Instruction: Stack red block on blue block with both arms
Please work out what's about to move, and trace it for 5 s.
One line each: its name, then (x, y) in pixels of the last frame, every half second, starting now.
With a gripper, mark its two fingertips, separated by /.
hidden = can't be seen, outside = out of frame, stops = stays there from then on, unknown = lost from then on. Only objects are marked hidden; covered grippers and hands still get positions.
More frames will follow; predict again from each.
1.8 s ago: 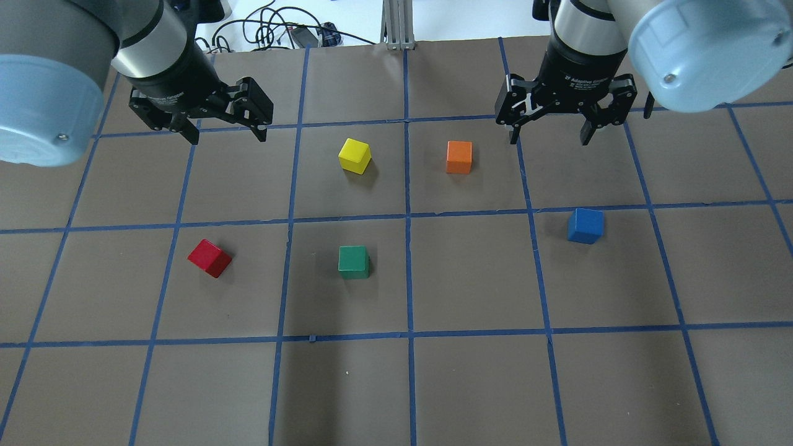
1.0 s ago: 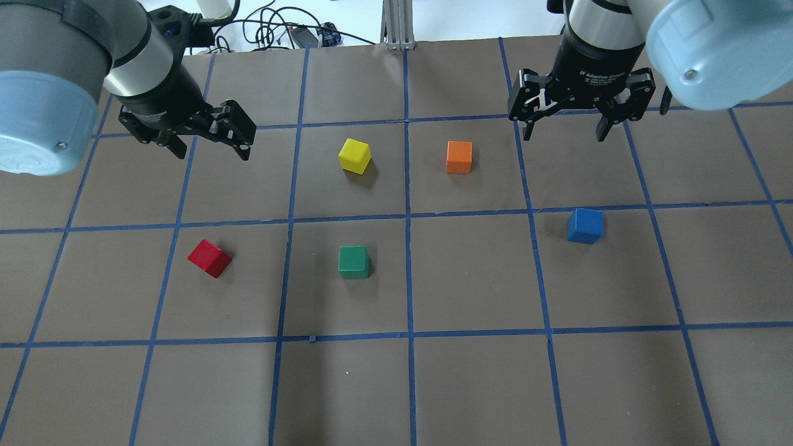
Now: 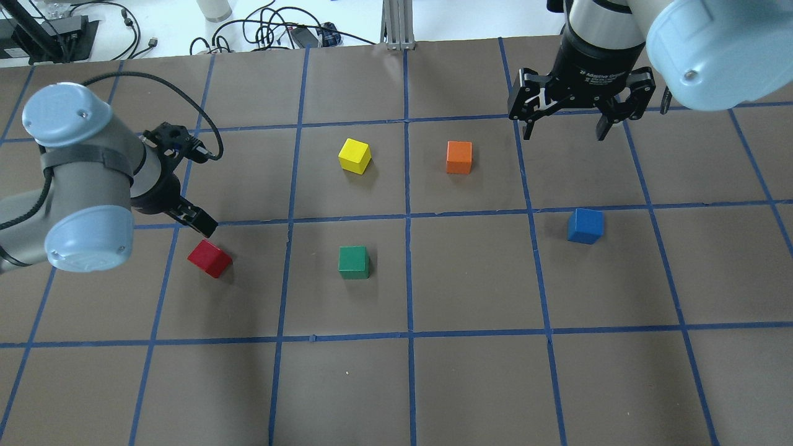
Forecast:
red block: (209, 258) (209, 258) (209, 258) (205, 251) (223, 204) (320, 171) (354, 189) (388, 208) (422, 226) stops
robot's left gripper: (170, 209)/(209, 231) (185, 227)/(219, 251) (192, 240)/(223, 262) (196, 241)/(217, 252) (207, 191)/(233, 197) (305, 165)/(332, 165) (383, 195)/(410, 194) (407, 218)/(433, 217) (397, 212)/(442, 210) (339, 169)/(388, 167) (240, 136)/(294, 138)
robot's right gripper: (529, 135)/(595, 136) (528, 135)/(595, 136) (528, 136)/(594, 137) (528, 136)/(594, 137) (528, 137)/(594, 138) (529, 137)/(596, 138) (537, 137)/(605, 137) (537, 137)/(606, 137) (536, 138)/(604, 138) (517, 162)/(581, 164) (447, 193)/(501, 195)

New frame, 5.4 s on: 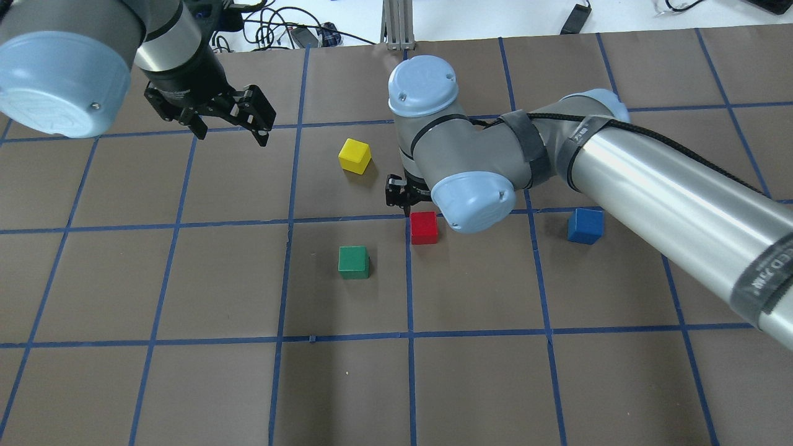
red block: (424, 227) (424, 227) (424, 227) (438, 219) (464, 206) (549, 194) (595, 201) (605, 207) (603, 209) (600, 209) (596, 211)
robot's left gripper: (207, 135)/(263, 140) (203, 140)/(260, 147) (206, 148)/(262, 155) (207, 149)/(263, 155) (206, 149)/(262, 155) (208, 150)/(264, 156) stops
robot's right gripper: (412, 212)/(461, 215) (404, 216)/(448, 219) (404, 224)/(447, 227) (416, 229)/(442, 229) (450, 209)/(477, 208) (534, 195)/(562, 193) (587, 201)/(617, 203) (588, 208)/(617, 212) (586, 210)/(616, 214) (583, 208)/(612, 212) (580, 210)/(608, 214)

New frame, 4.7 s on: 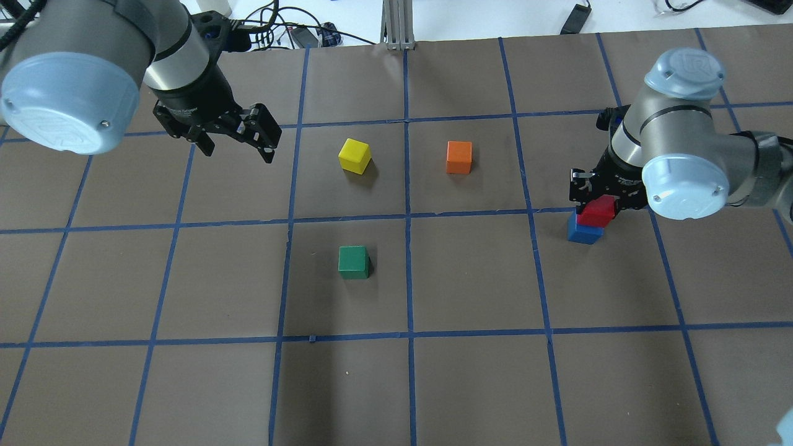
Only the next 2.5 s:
robot's left gripper: (214, 151)/(269, 158) (214, 151)/(269, 157) (213, 149)/(269, 156) (210, 142)/(266, 148) (206, 120)/(264, 127) (211, 121)/(269, 128)
robot's right gripper: (581, 210)/(609, 214) (579, 210)/(609, 214) (575, 203)/(625, 209) (582, 174)/(638, 180) (554, 130)/(618, 130) (537, 129)/(602, 130)

